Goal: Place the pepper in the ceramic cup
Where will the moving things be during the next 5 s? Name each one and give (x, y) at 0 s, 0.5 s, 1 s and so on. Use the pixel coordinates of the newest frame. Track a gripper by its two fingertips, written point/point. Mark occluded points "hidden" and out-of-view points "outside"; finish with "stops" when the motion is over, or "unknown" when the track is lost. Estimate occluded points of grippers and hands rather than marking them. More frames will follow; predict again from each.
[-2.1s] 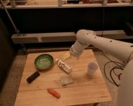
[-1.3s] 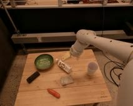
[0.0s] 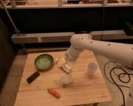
robot's right gripper: (71, 63)/(58, 67) (68, 66)/(55, 72) (63, 70)/(50, 79) (57, 73)/(45, 85) (55, 77)/(44, 89) (55, 79)/(44, 92) (52, 79)/(42, 92) (52, 79)/(43, 93) (51, 80)/(42, 94) (51, 81)/(43, 95) (52, 81)/(43, 95)

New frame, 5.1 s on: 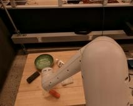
red-orange pepper: (54, 93) (54, 93) (54, 93) (54, 93) (54, 93) (54, 93) (55, 92) (56, 89) (58, 86) (60, 82) (61, 79)
robot's right gripper: (52, 81)/(43, 95) (52, 82)/(44, 95) (51, 84)/(45, 93) (49, 83)/(45, 90) (52, 84)/(43, 98) (52, 85)/(44, 99) (51, 88)/(47, 95) (49, 91)/(49, 92) (49, 91)/(49, 91) (49, 88)/(48, 89) (48, 86)/(47, 87)

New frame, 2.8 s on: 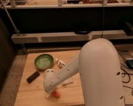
red-orange pepper: (54, 93) (56, 90) (57, 87) (59, 84) (61, 81) (62, 77) (64, 74) (66, 71) (68, 68) (69, 64) (71, 61)
robot's right gripper: (52, 87)/(46, 97) (49, 91)/(48, 92) (49, 91)/(49, 92) (49, 89)/(48, 89) (48, 87)/(47, 88) (47, 84)/(47, 85) (50, 77)/(50, 78) (54, 71)/(53, 72) (60, 65)/(60, 66) (63, 61)/(62, 64) (67, 57)/(64, 60)

